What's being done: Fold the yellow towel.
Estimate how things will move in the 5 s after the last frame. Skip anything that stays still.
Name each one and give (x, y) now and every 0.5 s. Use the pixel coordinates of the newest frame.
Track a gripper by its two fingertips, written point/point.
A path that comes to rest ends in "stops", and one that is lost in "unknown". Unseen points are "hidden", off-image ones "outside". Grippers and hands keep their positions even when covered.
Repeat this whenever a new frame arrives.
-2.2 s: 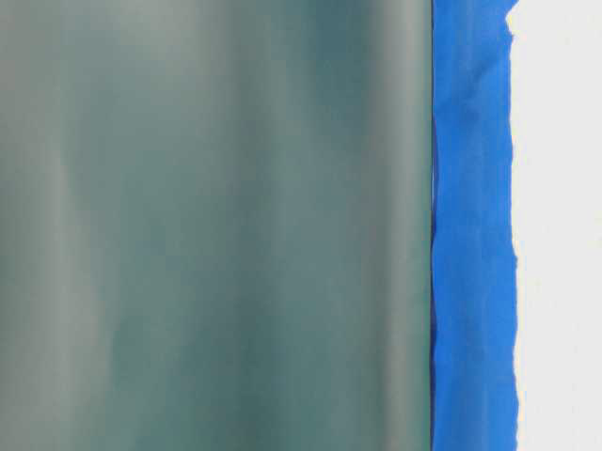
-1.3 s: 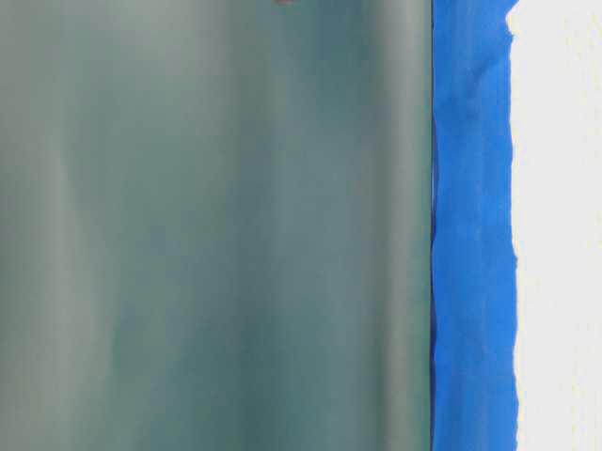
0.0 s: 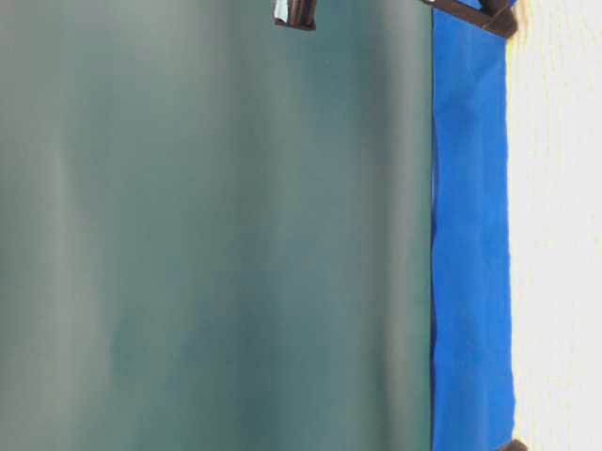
yellow checked towel: (556, 224) (554, 224) (552, 223) (549, 222) (547, 222) (577, 220) (588, 222) stops

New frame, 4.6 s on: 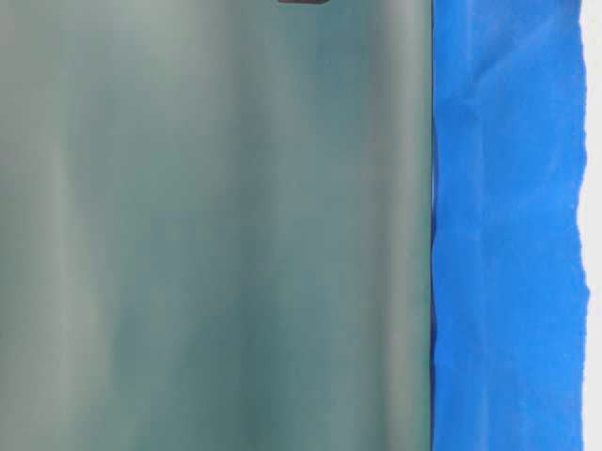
yellow checked towel: (594, 225) (590, 225) (543, 229) (517, 235) (492, 241) (476, 215) (475, 144) (466, 98) (488, 65) (509, 93) (520, 160)
left gripper: outside outside outside outside outside outside (387, 79)/(369, 77) (393, 37)/(374, 34) outside (561, 42)/(540, 39) (575, 132)/(553, 126)
right gripper: outside outside outside outside outside (366, 87)/(359, 93) (356, 145)/(348, 150) (348, 166)/(341, 171) (359, 142)/(352, 147) (381, 171)/(374, 177) (392, 218)/(384, 224)

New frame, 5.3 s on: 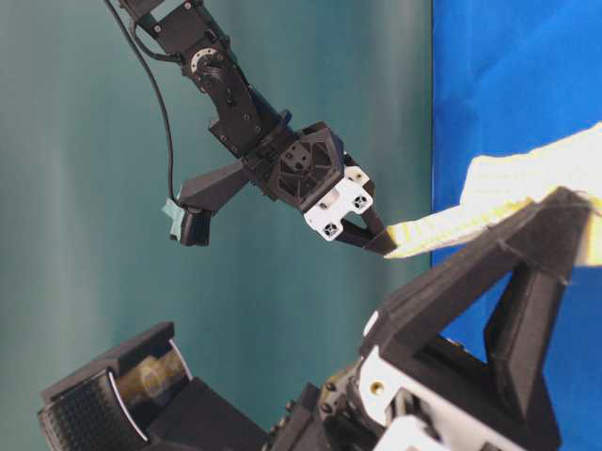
yellow checked towel: (525, 205) (533, 227) (534, 243) (533, 246) (533, 246) (533, 246) (533, 246) (532, 246) (522, 242) (513, 239) (522, 238)
left gripper: (585, 199)/(563, 191) (554, 245)/(515, 226) (408, 254)/(383, 240) (361, 259)/(341, 251) (360, 270)/(344, 263) (409, 275)/(397, 270) (475, 282)/(466, 278) (480, 286)/(473, 283) (448, 282)/(441, 279) (428, 288)/(421, 284) (458, 305)/(448, 300)
right gripper: (396, 247)/(388, 254) (390, 256)/(381, 261) (352, 203)/(343, 209) (336, 148)/(325, 156) (348, 145)/(338, 152) (407, 171)/(398, 177) (471, 183)/(463, 190) (484, 185)/(477, 193) (461, 180)/(454, 187) (440, 179)/(433, 186) (463, 171)/(455, 180)

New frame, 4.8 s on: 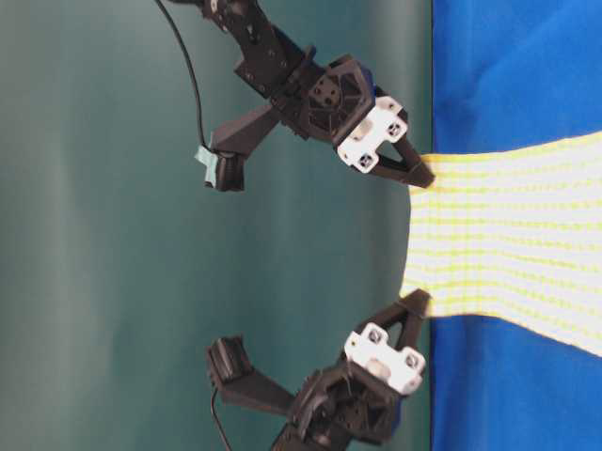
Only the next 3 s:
yellow checked towel: (510, 238) (537, 239) (564, 235) stops
left gripper: (429, 295)/(420, 290) (496, 318)/(484, 312) (593, 360)/(575, 348) (598, 365)/(590, 350) (582, 376)/(574, 355) (504, 432)/(469, 386) outside
right gripper: (434, 179)/(426, 187) (501, 161)/(492, 171) (589, 139)/(577, 152) (597, 118)/(592, 146) (592, 107)/(582, 143) (519, 88)/(476, 112) (361, 2)/(348, 6)

